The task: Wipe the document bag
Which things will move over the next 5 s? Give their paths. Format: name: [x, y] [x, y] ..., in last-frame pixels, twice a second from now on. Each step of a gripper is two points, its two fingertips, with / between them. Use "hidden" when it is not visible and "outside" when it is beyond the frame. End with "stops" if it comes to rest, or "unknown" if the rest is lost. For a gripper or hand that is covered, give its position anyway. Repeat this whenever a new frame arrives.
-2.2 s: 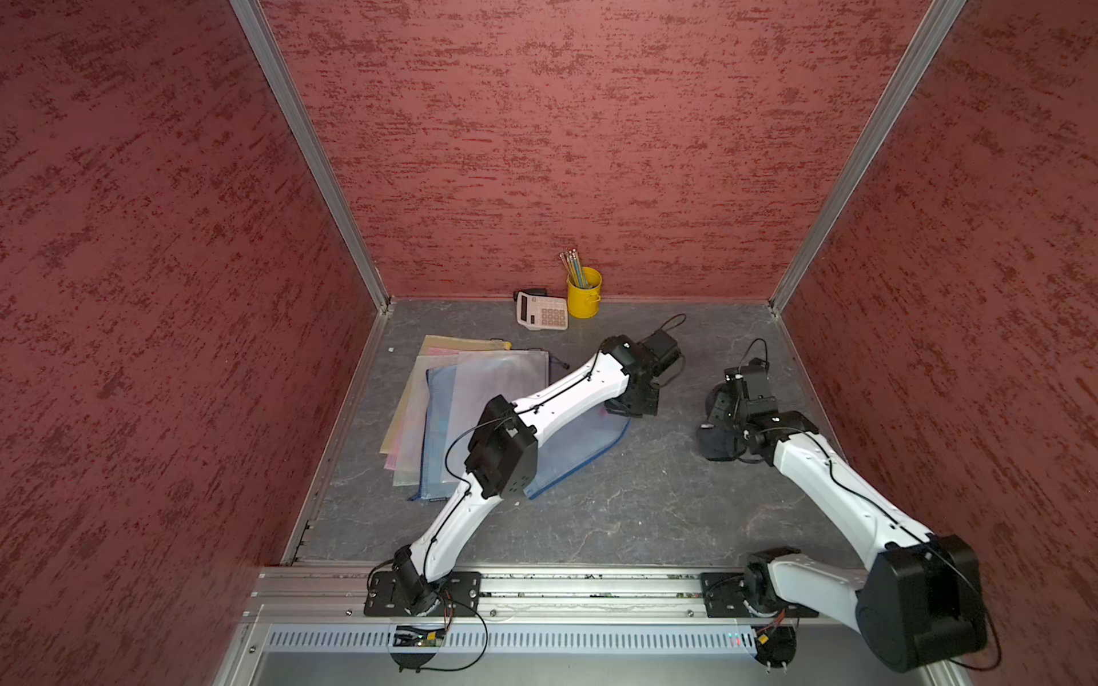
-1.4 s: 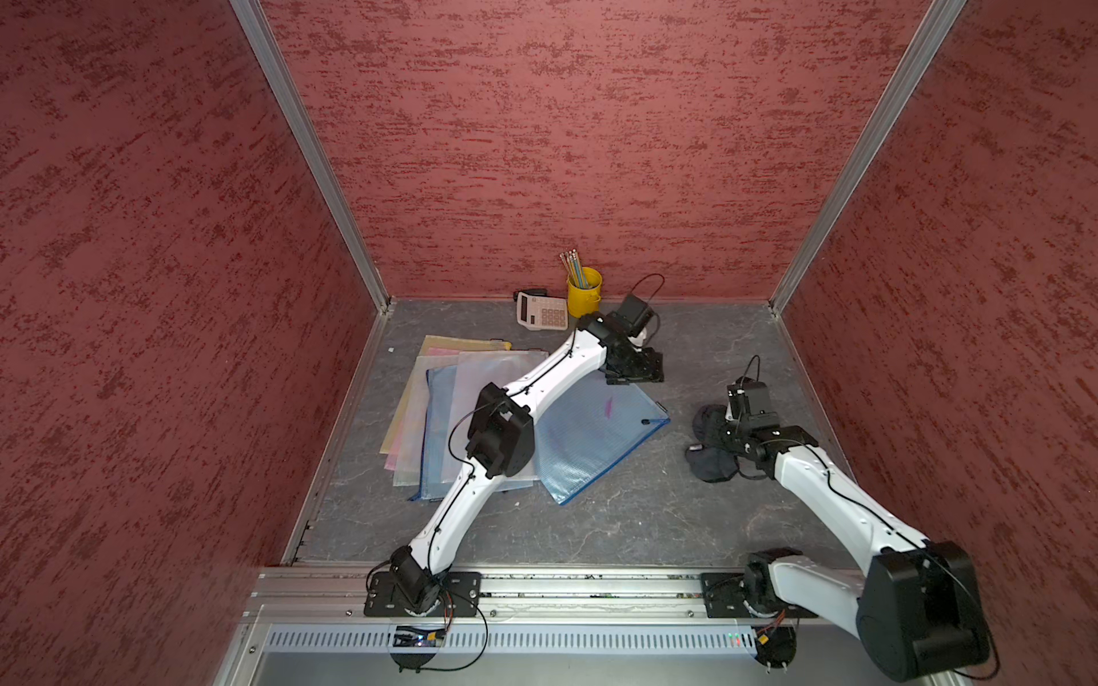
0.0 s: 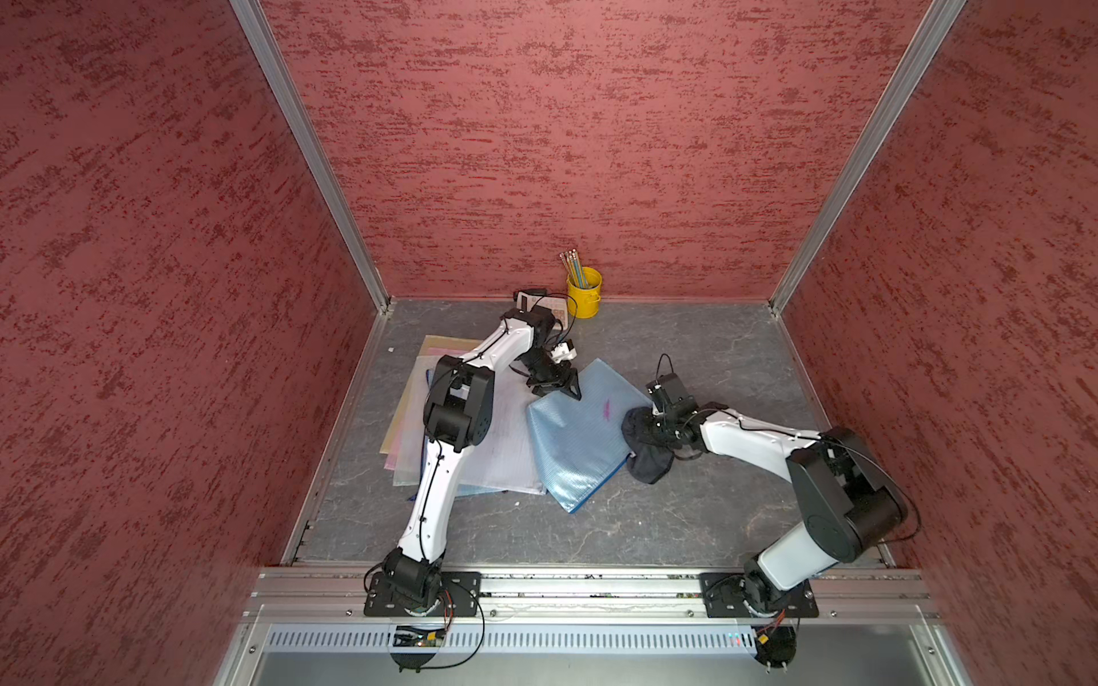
blue document bag: [588, 432] [585, 432] [622, 445] [638, 438] [643, 436] [643, 438] [642, 440] stops
dark grey cloth: [648, 444] [648, 444] [646, 397] [640, 421] [656, 400] [642, 410] [657, 394] [655, 415] [660, 413] [641, 390] [620, 400]
robot's left gripper: [561, 400]/[580, 398] [571, 393]/[572, 393] [592, 404]/[592, 404] [611, 410]/[611, 410] [605, 423]/[605, 423] stops
robot's right gripper: [638, 431]/[641, 431] [638, 430]/[641, 431] [645, 366]/[648, 366] [635, 425]/[638, 426] [659, 383]/[662, 384] [638, 384]/[641, 384] [657, 374]/[660, 374] [659, 371]/[662, 372] [660, 411]/[663, 412] [679, 367]/[682, 367] [610, 389]/[613, 389]

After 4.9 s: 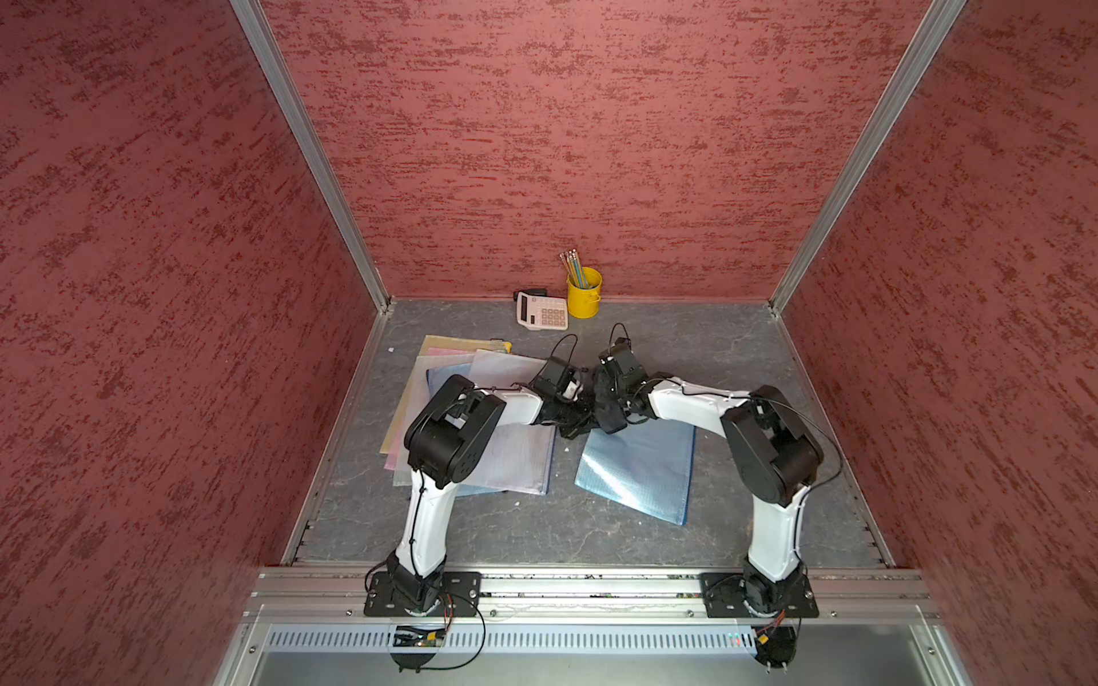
dark grey cloth: [609, 403] [665, 389] [628, 441] [624, 452] [621, 464] [644, 472] [653, 465] [651, 462] [660, 449] [645, 423] [622, 460]
robot's right gripper: [603, 387]/[605, 387] [685, 371]/[688, 372] [636, 430]/[639, 430] [696, 397]/[699, 398] [616, 437]/[619, 437] [633, 504]/[636, 504] [636, 411]/[639, 412] [666, 467]/[669, 468] [653, 379]/[656, 380] [656, 413]/[659, 413] [609, 420]/[612, 420]

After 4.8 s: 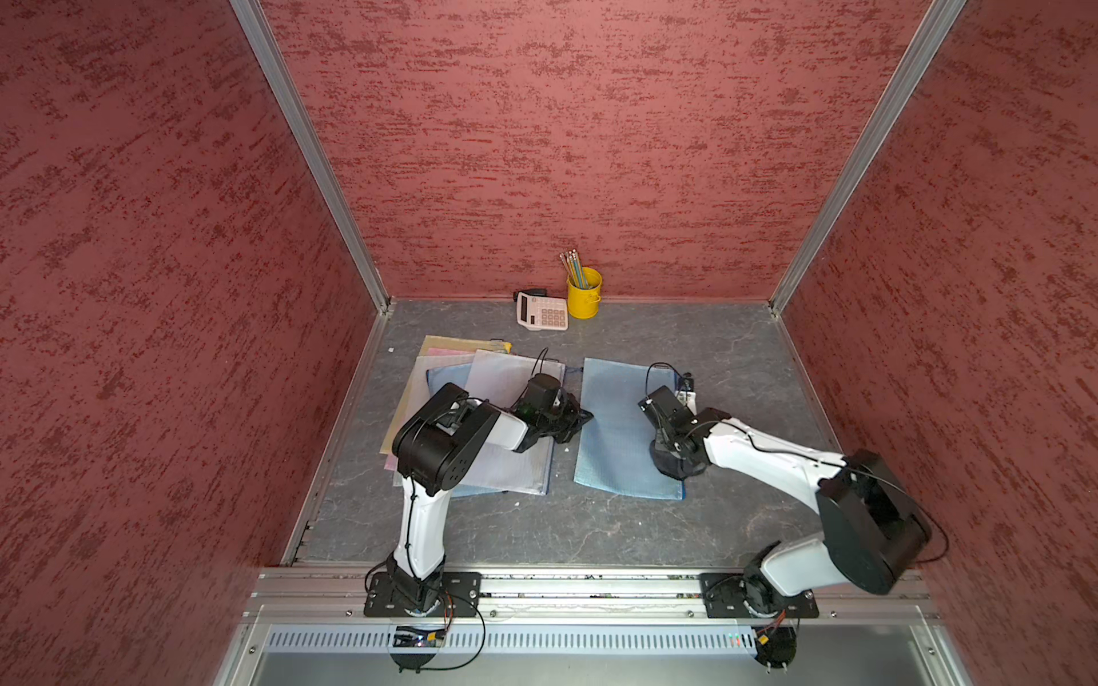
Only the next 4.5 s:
blue document bag: [630, 429] [625, 428] [596, 427] [530, 429] stops
dark grey cloth: [676, 453] [613, 469] [669, 471] [649, 440] [658, 430] [688, 405] [685, 382] [677, 364] [673, 357] [671, 357]
robot's left gripper: [591, 416]/[591, 416] [592, 417]/[592, 416] [570, 379]/[571, 379] [506, 414]/[506, 414] [485, 428]/[497, 417] [449, 395]/[483, 376] [443, 397]/[478, 379] [441, 395]/[478, 379] [427, 402]/[466, 394] [429, 388]/[468, 383]
robot's right gripper: [674, 433]/[678, 434] [611, 477]/[614, 477] [668, 422]/[672, 423] [645, 406]/[649, 406] [659, 403]/[662, 403] [695, 384]/[698, 385] [684, 354]/[685, 355] [672, 339]/[709, 342] [714, 389]/[755, 396] [720, 376]/[763, 383]

